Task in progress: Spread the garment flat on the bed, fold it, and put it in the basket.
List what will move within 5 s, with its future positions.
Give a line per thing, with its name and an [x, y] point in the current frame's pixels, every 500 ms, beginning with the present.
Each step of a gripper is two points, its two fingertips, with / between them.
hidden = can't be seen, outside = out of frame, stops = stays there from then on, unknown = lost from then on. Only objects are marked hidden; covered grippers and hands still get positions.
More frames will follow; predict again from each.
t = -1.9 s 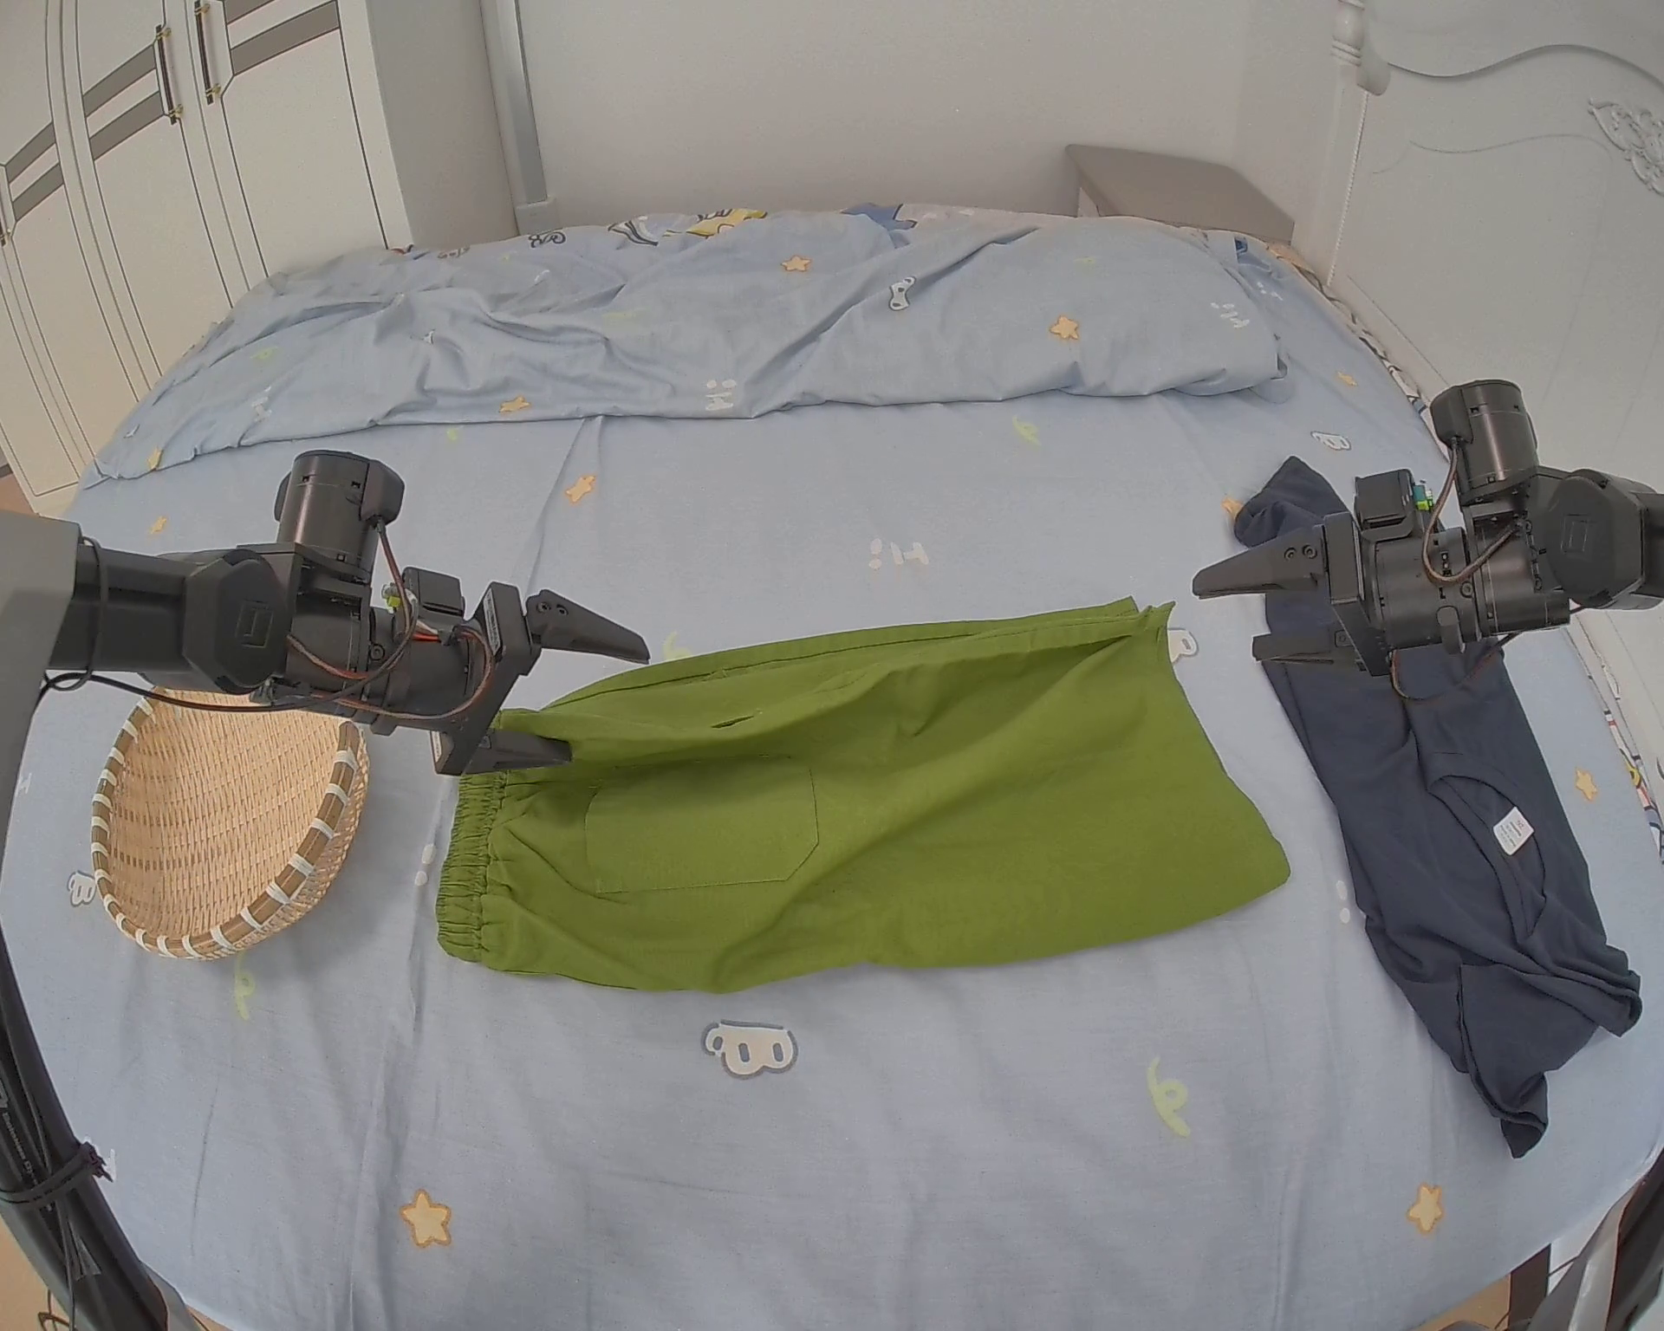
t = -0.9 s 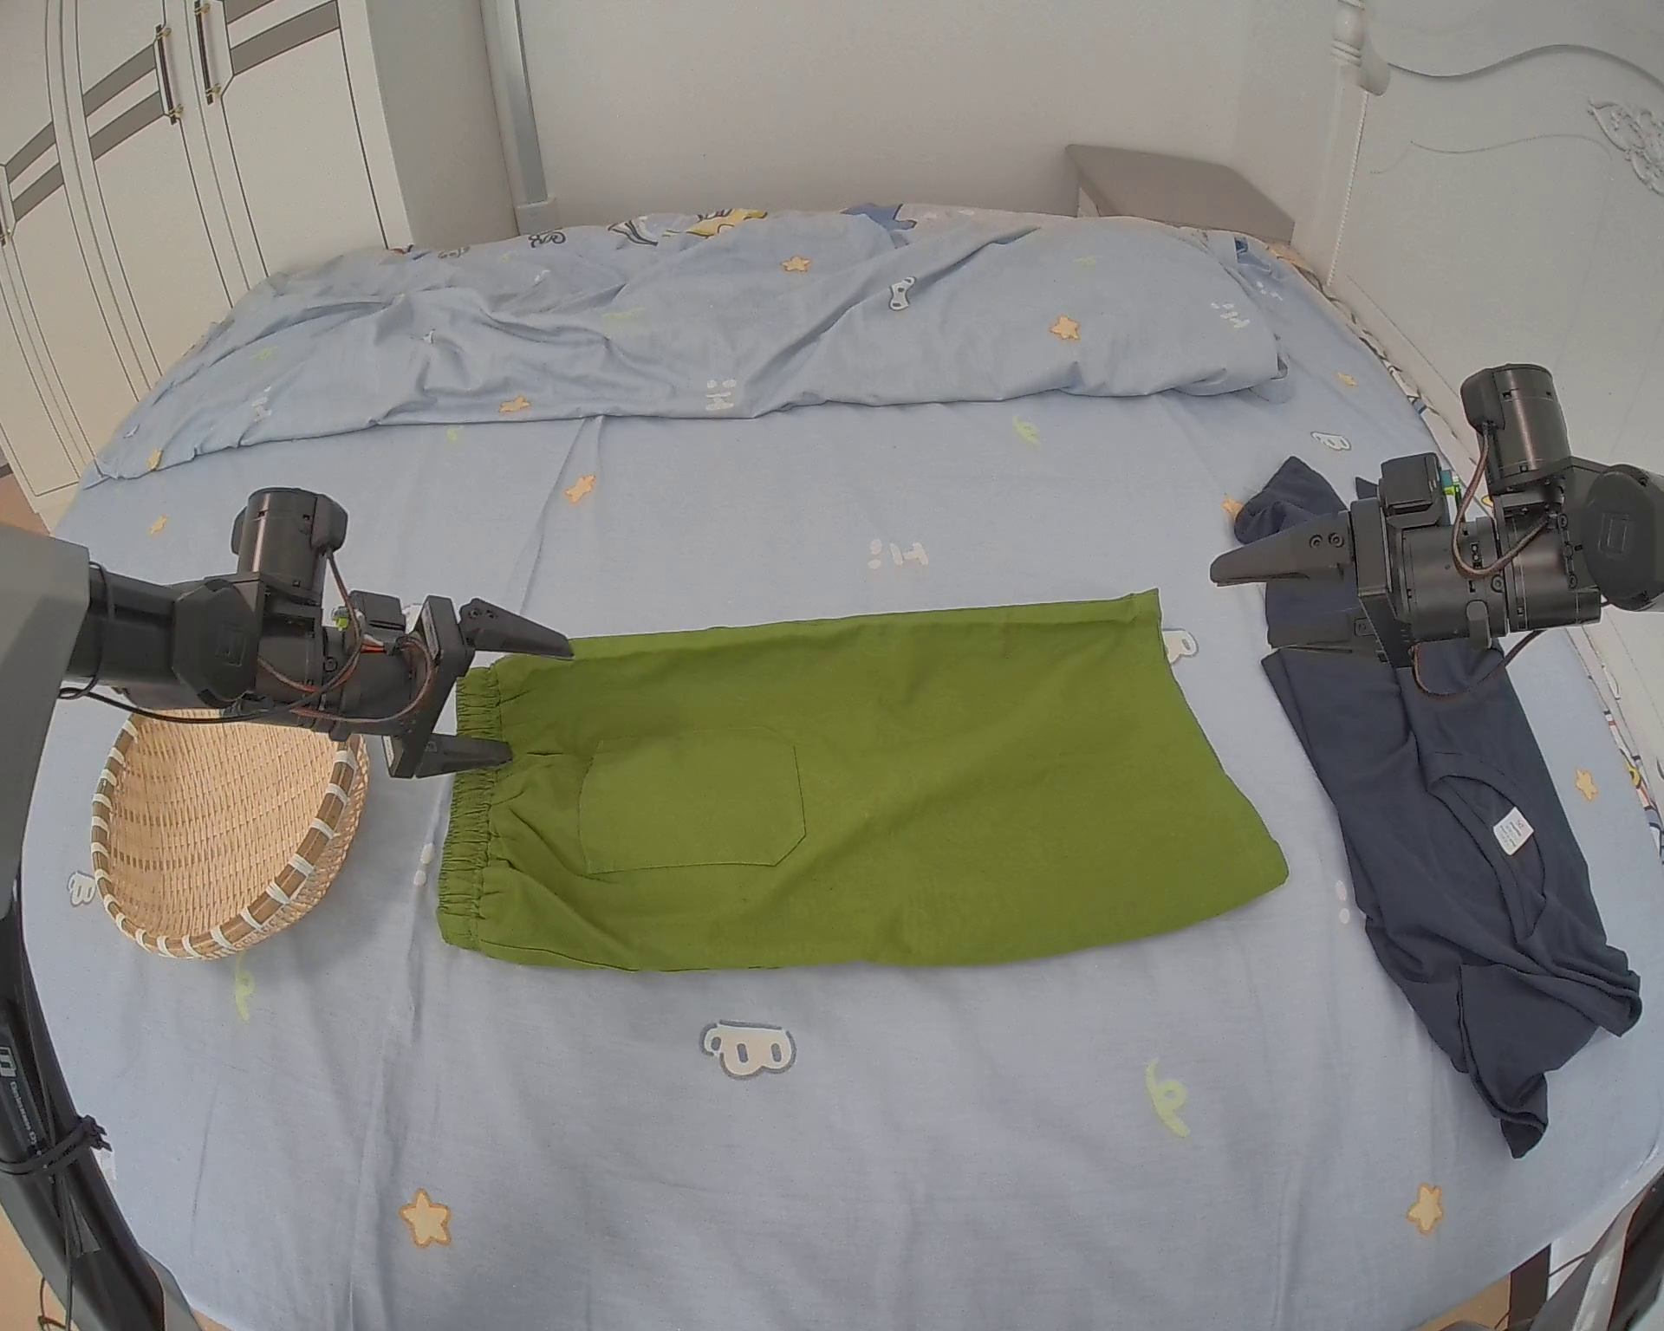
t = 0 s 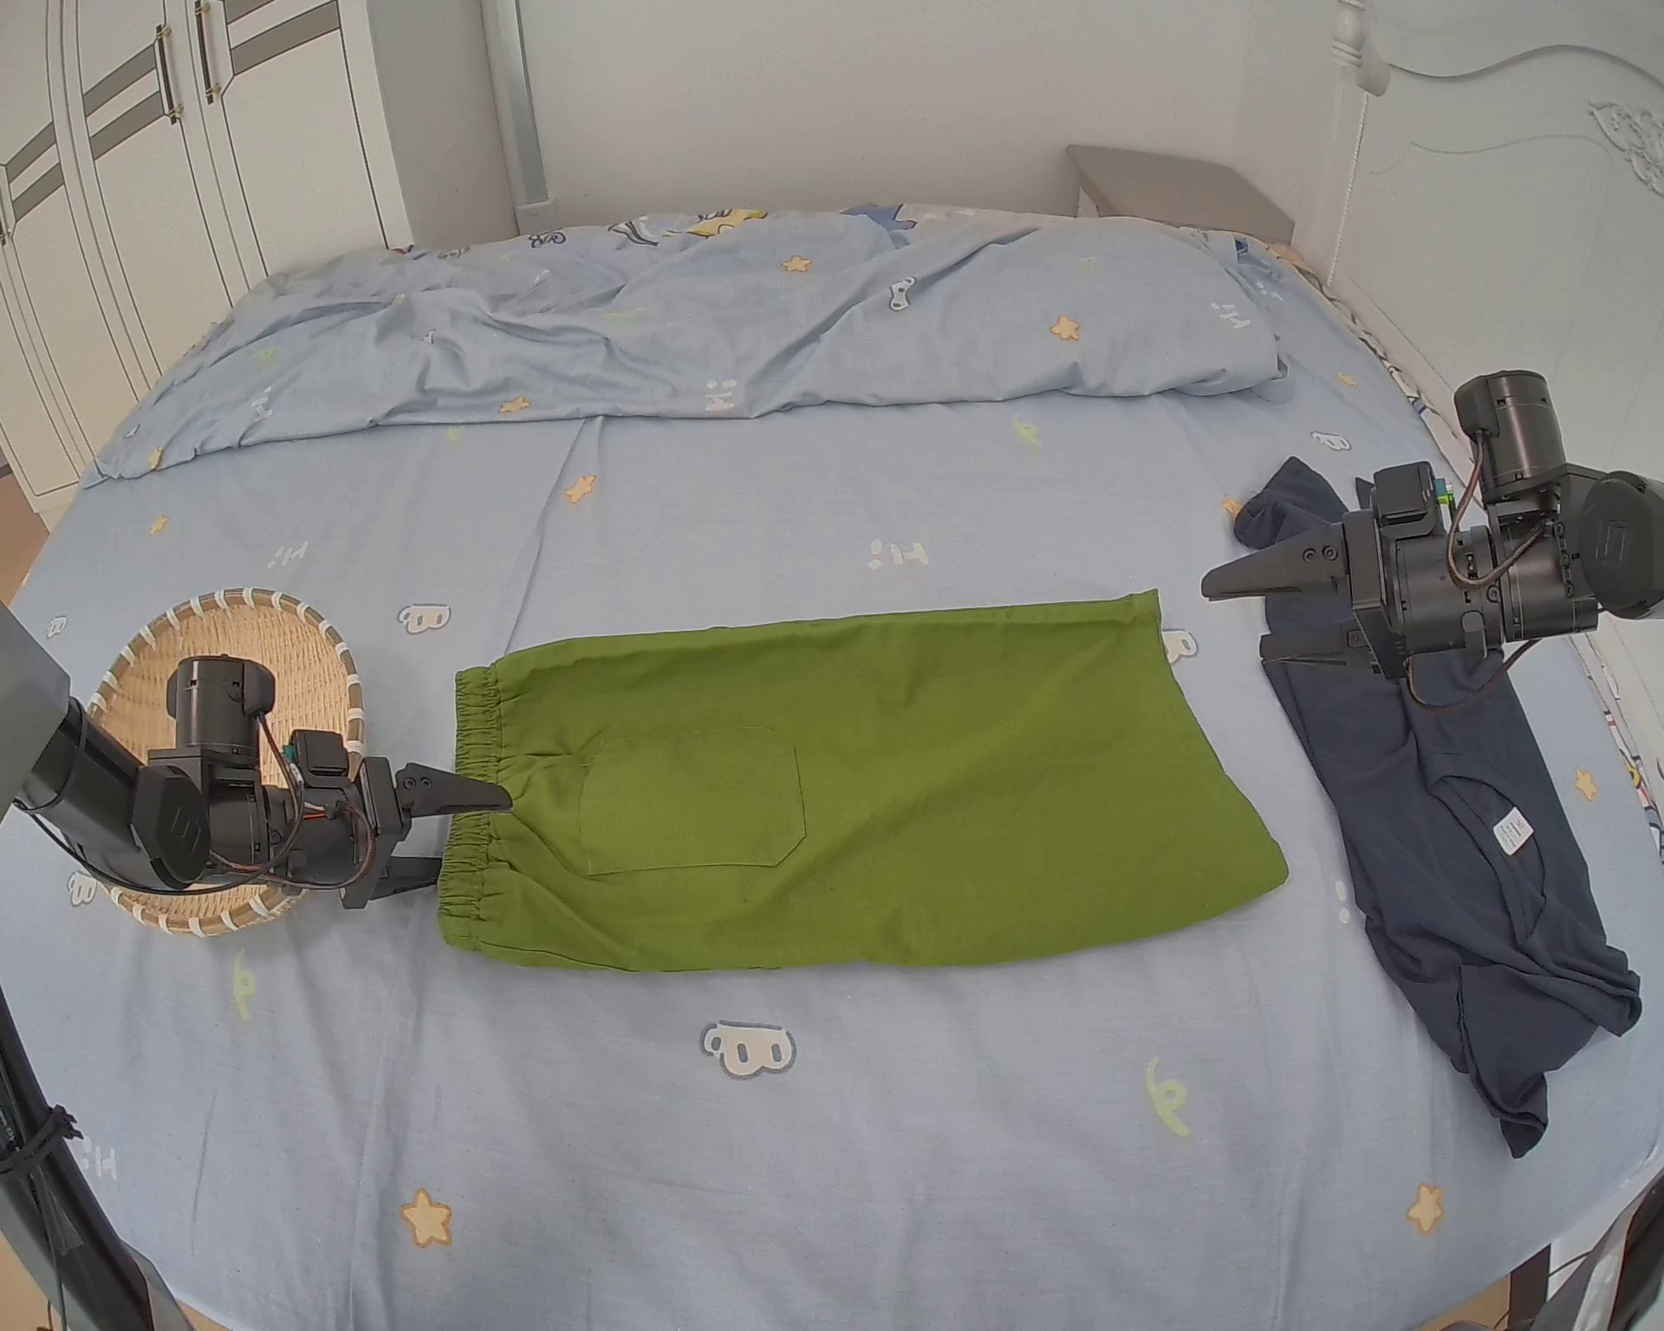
green shorts: [858, 788] [858, 788] [853, 788] [830, 791] [818, 793] [822, 793] [823, 793] [823, 832] [821, 929] [807, 1003] [777, 1042]
robot's left gripper: [451, 862]/[497, 795] [476, 855]/[521, 793] [524, 848]/[533, 832] [469, 808]/[471, 794] [469, 807]/[472, 794] [480, 812]/[484, 799] [478, 809]/[482, 797] [476, 829]/[480, 815] [435, 901]/[440, 888] [405, 1078]/[413, 1071] [387, 1102]/[396, 1095]
robot's right gripper: [1200, 593]/[1255, 651] [1192, 599]/[1248, 656] [1190, 600]/[1245, 655] [1167, 676]/[1226, 728] [1140, 765]/[1200, 808] [1108, 797]/[1165, 843] [1144, 814]/[1152, 823] [1165, 809]/[1169, 814] [1227, 880]/[1231, 886] [1207, 1104]/[1210, 1107] [1202, 1134]/[1216, 1141]

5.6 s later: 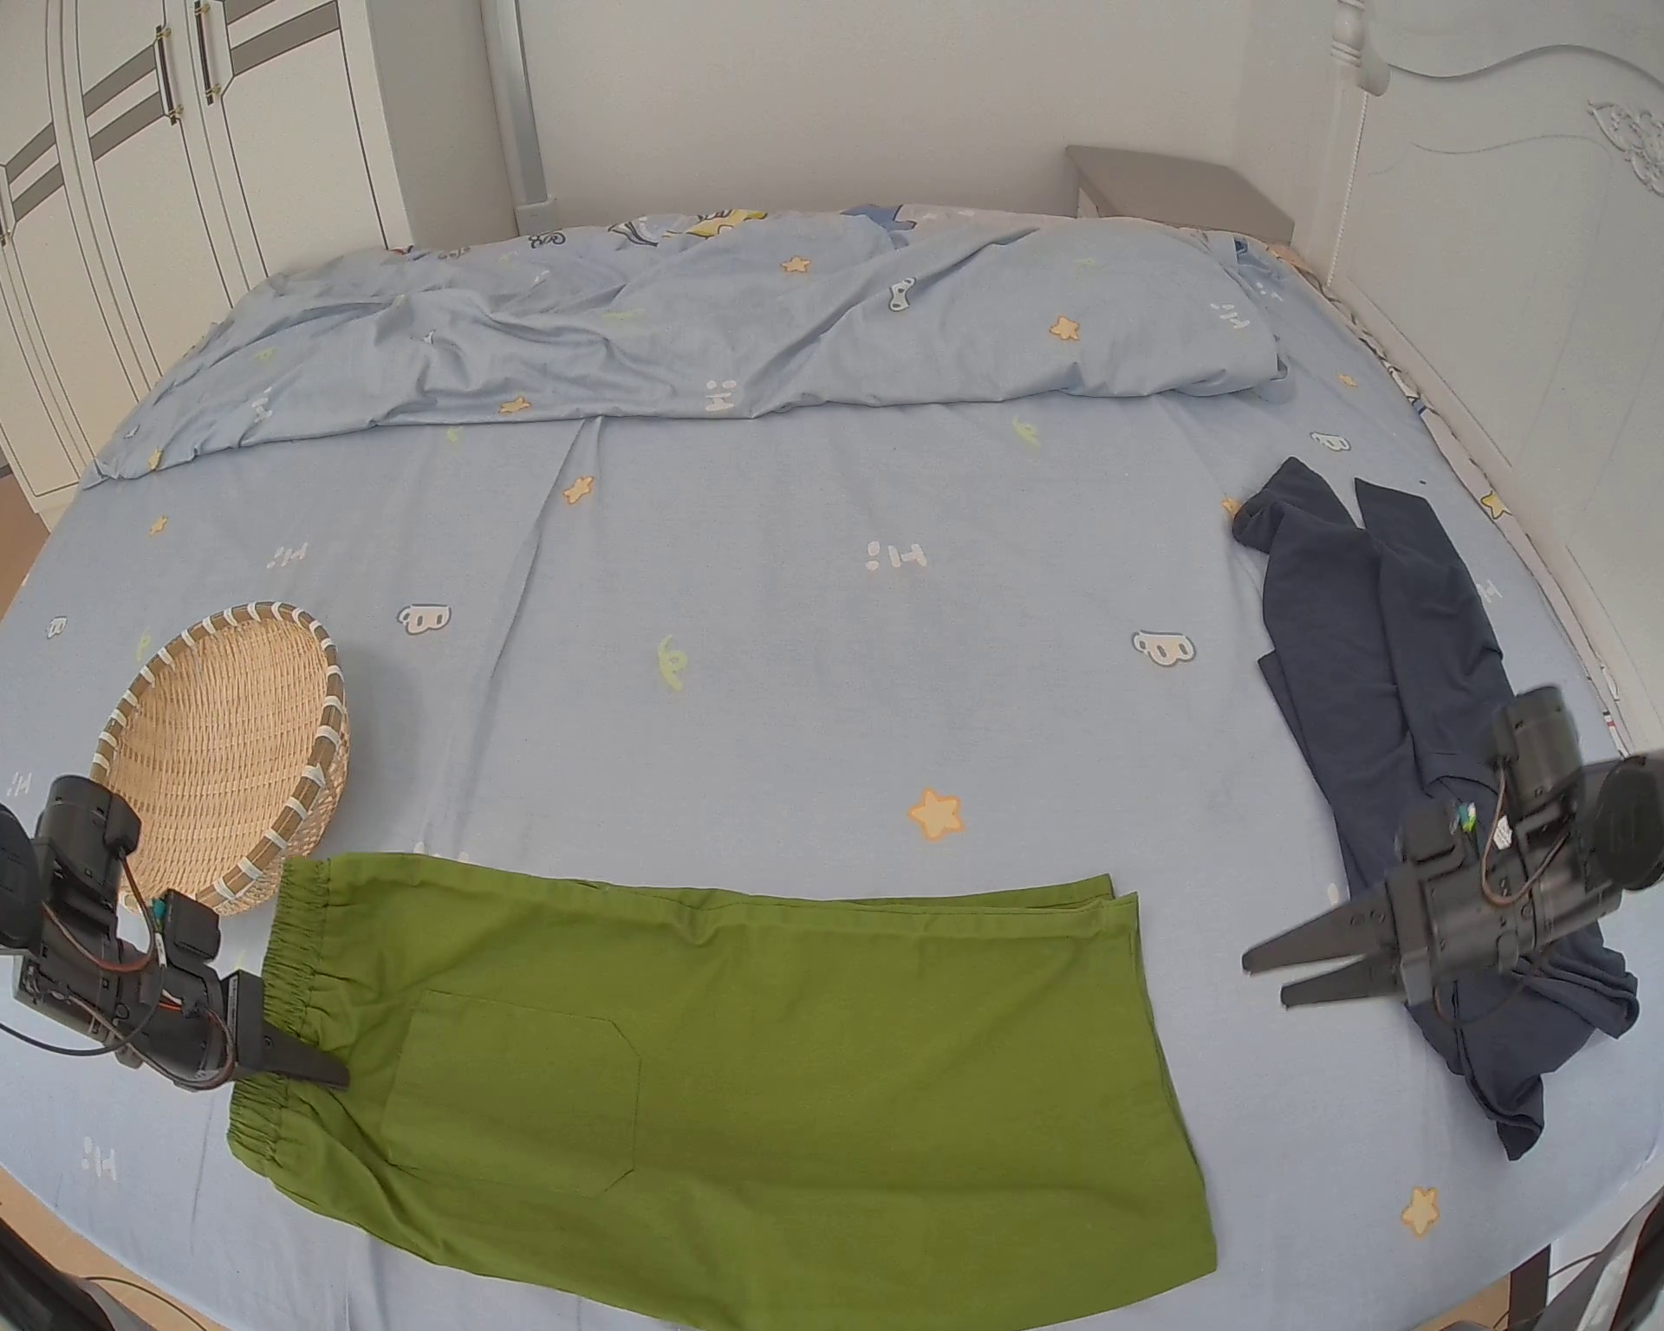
green shorts: [741, 1089] [687, 1083] [720, 1081] [792, 1087] [856, 1094] [870, 1106] stops
robot's left gripper: [324, 1068]/[336, 1065] [251, 1007]/[267, 1007] [372, 973]/[394, 978] [620, 1005]/[649, 1019] [841, 1036]/[875, 1048] [952, 1091]/[993, 1103] [1002, 1079]/[1208, 1084] [758, 988]/[910, 926] [595, 1065]/[680, 1047] [650, 1125]/[738, 1101] [746, 1114]/[830, 1080]
robot's right gripper: [1240, 968]/[1276, 1000] [1281, 822]/[1322, 858] [1283, 822]/[1323, 858] [1274, 827]/[1316, 863] [1258, 847]/[1306, 880] [1249, 863]/[1299, 893] [1246, 864]/[1296, 895] [1260, 850]/[1306, 880] [1268, 854]/[1310, 877] [1265, 867]/[1306, 885] [1263, 872]/[1304, 889]

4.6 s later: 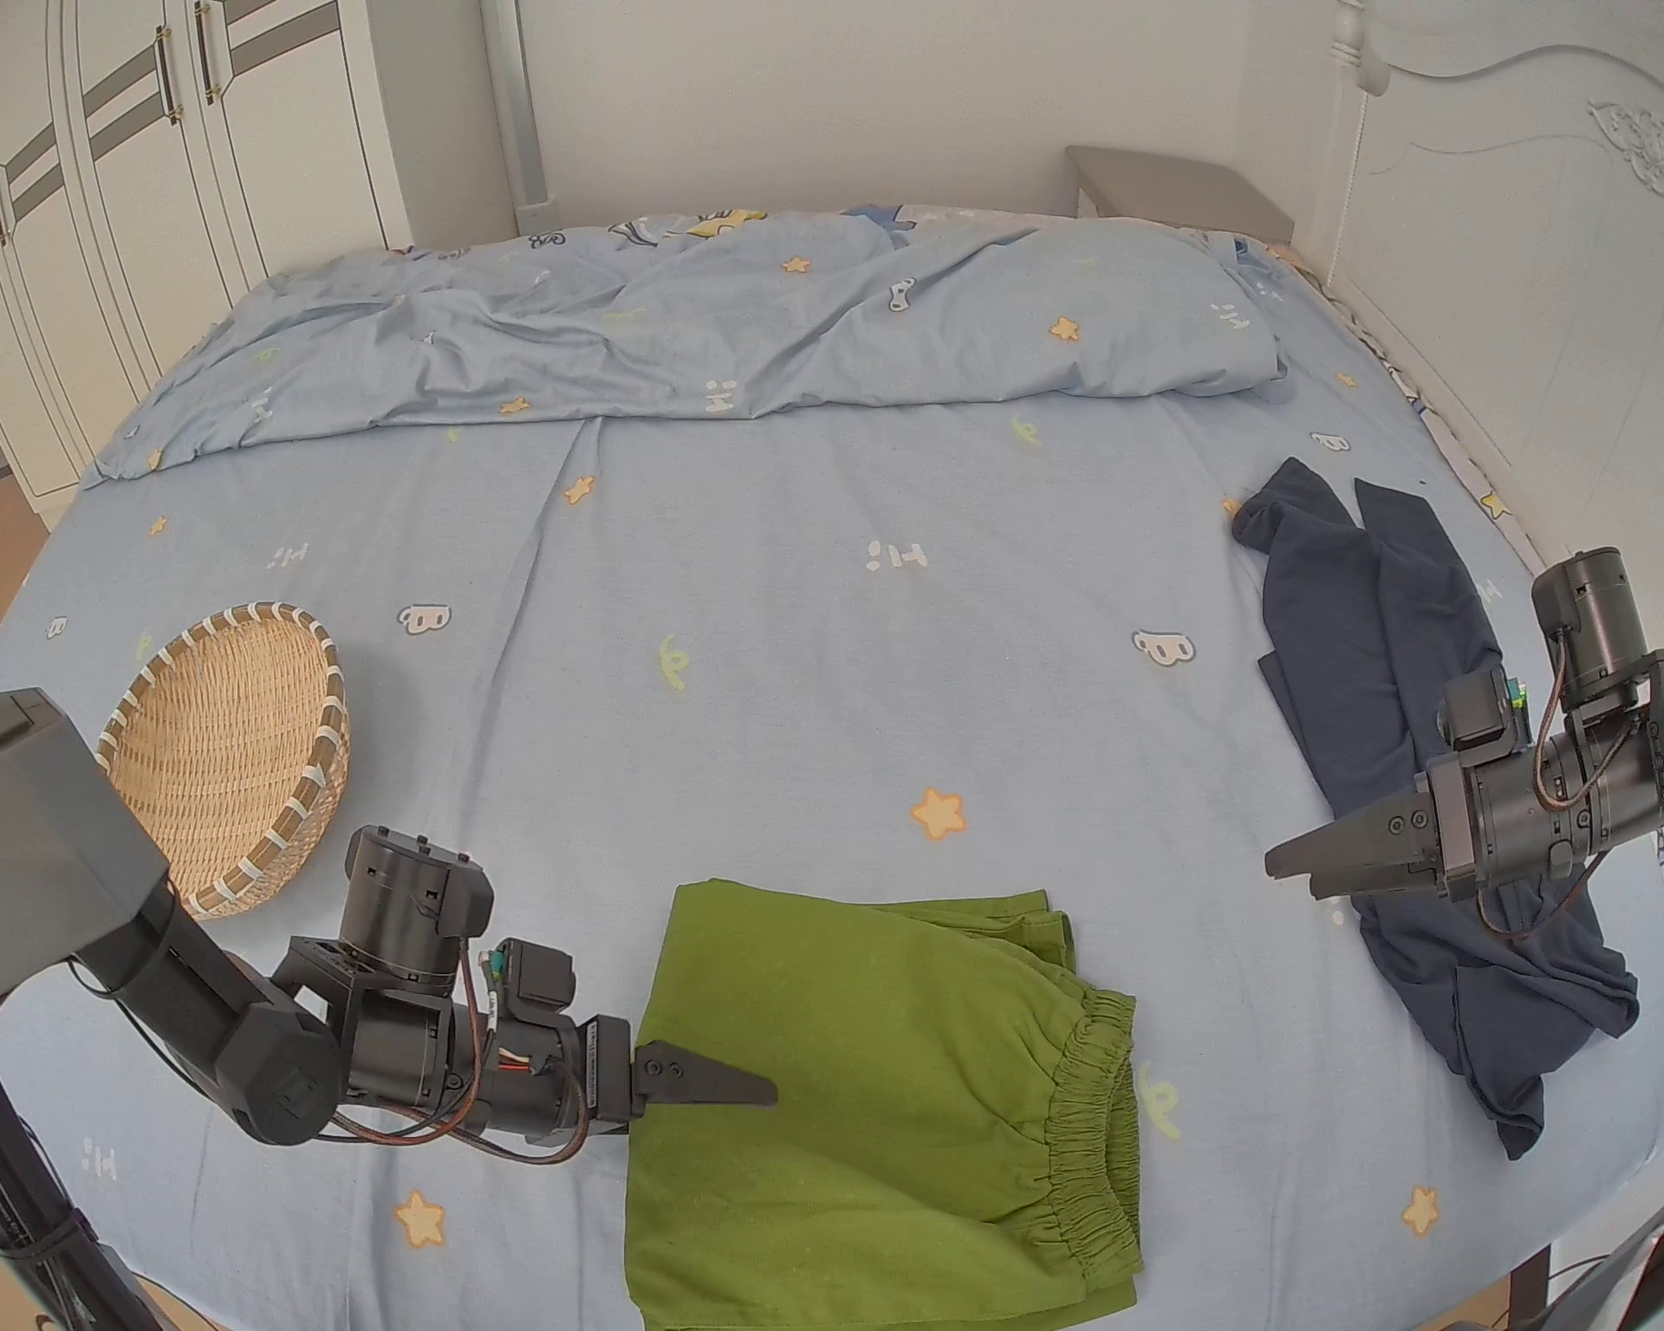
green shorts: [876, 1113] [881, 1113] [887, 1113] [826, 1104] [756, 1025] [729, 1000] [719, 994] [704, 977] [647, 900] [554, 757] [461, 614]
wicker basket: [218, 762] [218, 762] [218, 762] [218, 762] [218, 760] [262, 764] [327, 771] [378, 781] stops
robot's left gripper: [673, 1112]/[760, 1084] [746, 1125]/[831, 1091] [771, 1133]/[799, 1122] [725, 1138]/[735, 1134] [668, 986]/[678, 984] [648, 968]/[658, 965] [652, 974]/[662, 972] [653, 959]/[664, 960] [609, 866]/[620, 872] [501, 653]/[512, 657] [389, 515]/[398, 511]
robot's right gripper: [1264, 869]/[1305, 887] [1262, 872]/[1304, 889] [1258, 878]/[1299, 895] [1266, 812]/[1306, 840] [1264, 784]/[1305, 817] [1264, 788]/[1305, 821] [1265, 788]/[1305, 821] [1260, 796]/[1300, 827] [1253, 809]/[1295, 836] stops

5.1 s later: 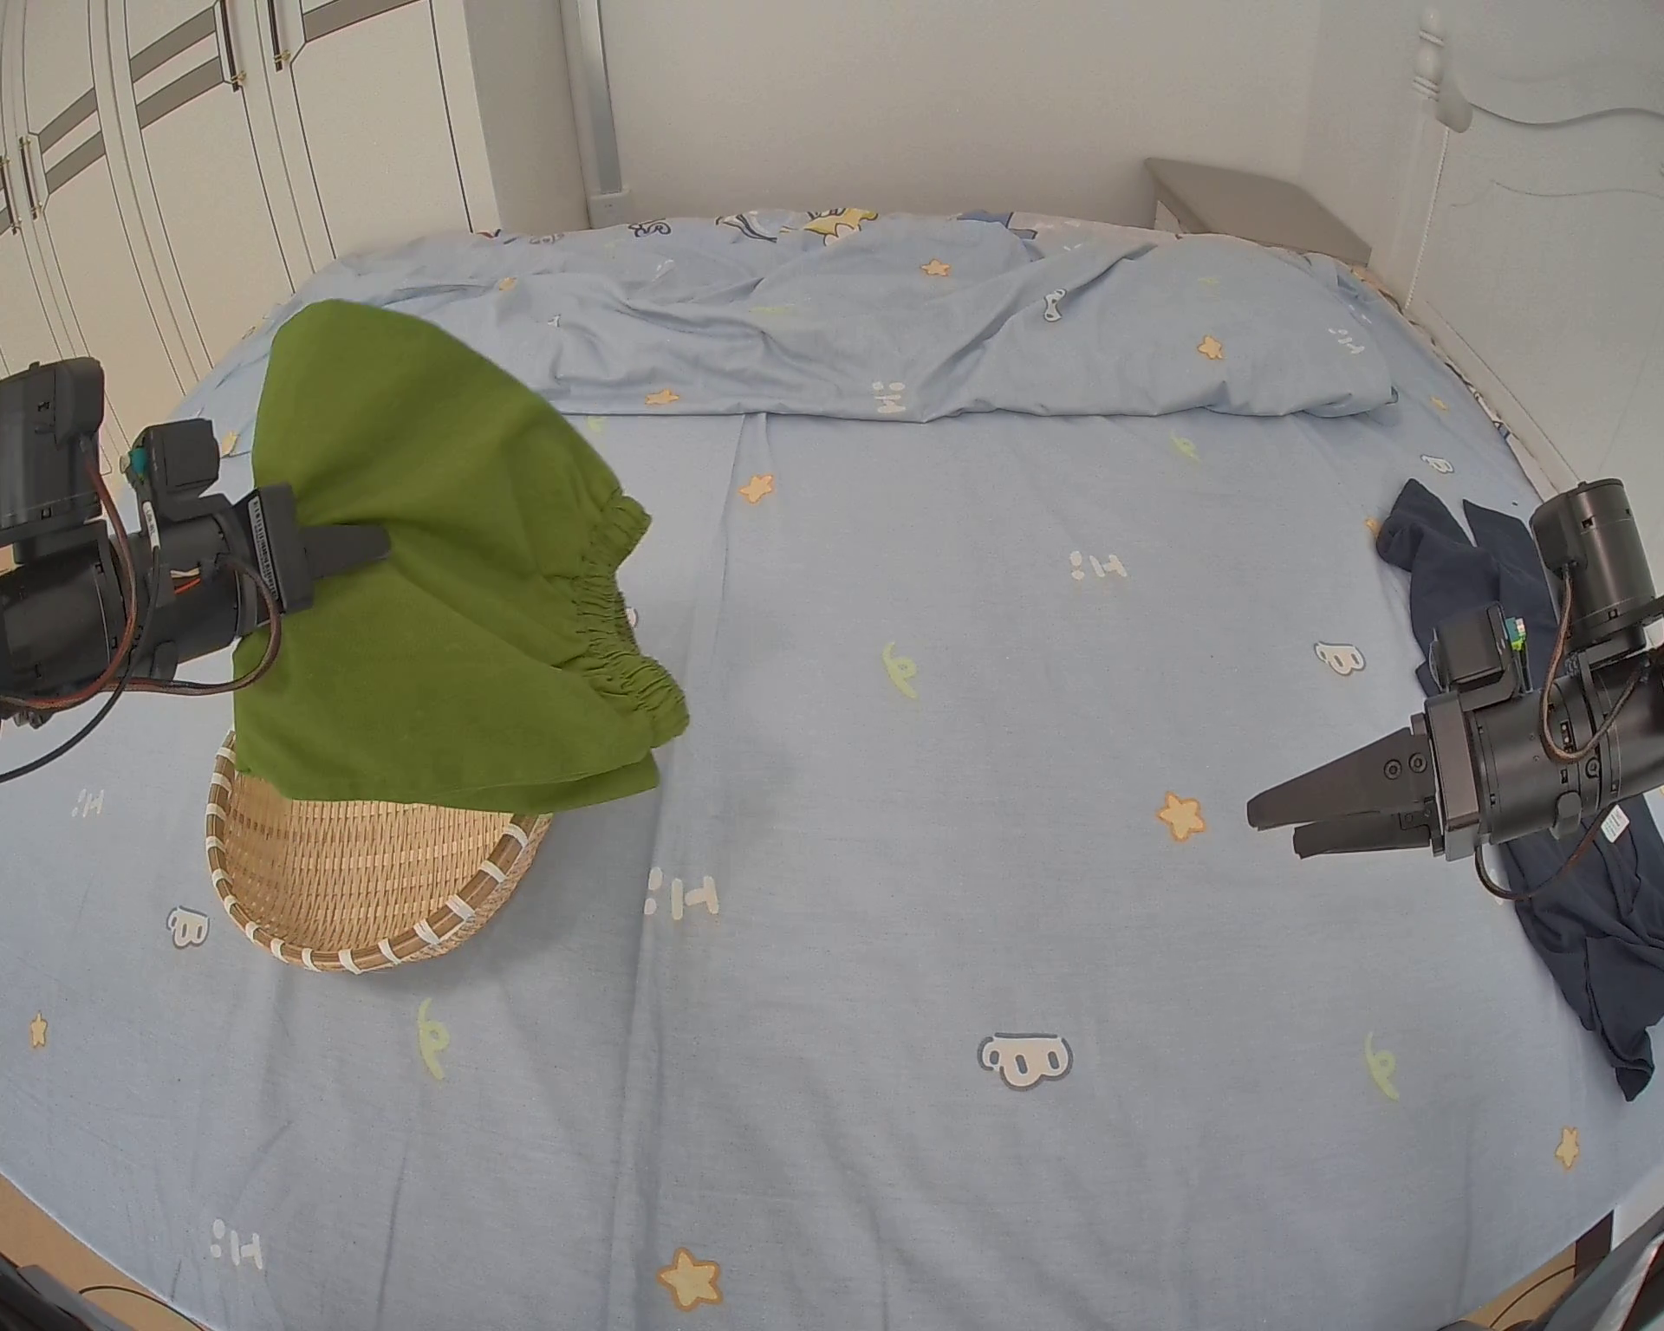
green shorts: [442, 585] [442, 662] [442, 739] [437, 754] stops
robot's left gripper: [361, 533]/[371, 529] [316, 715]/[324, 710] [371, 843]/[380, 838] [308, 851]/[399, 797] [202, 776]/[304, 726] [139, 853]/[237, 813] [65, 1077]/[142, 1095] [64, 1107]/[184, 1174] [61, 1112]/[170, 1162] [58, 1109]/[166, 1159] [72, 1115]/[187, 1177]
robot's right gripper: [1247, 818]/[1290, 844] [1237, 840]/[1280, 860] [1240, 840]/[1281, 859] [1239, 839]/[1281, 858] [1247, 837]/[1287, 855] [1347, 1028]/[1373, 979] [1452, 1238]/[1475, 1122] [1538, 1167]/[1618, 1075] [1614, 1071]/outside [1563, 1118]/[1651, 1058] [1564, 1117]/[1652, 1058]

